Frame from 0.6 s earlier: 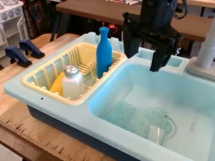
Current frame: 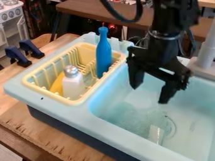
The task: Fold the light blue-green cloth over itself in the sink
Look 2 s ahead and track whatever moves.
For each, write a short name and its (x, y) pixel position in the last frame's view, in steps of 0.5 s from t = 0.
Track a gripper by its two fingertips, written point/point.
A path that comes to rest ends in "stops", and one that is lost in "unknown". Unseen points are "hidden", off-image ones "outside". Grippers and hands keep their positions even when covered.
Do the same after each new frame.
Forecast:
light blue-green cloth: (135, 123) (135, 123) (135, 123) (134, 118) (132, 113)
black robot gripper: (135, 88)/(163, 103) (130, 104)/(158, 118) (123, 120)/(152, 133) (126, 109)/(150, 123) (128, 97)/(149, 112)

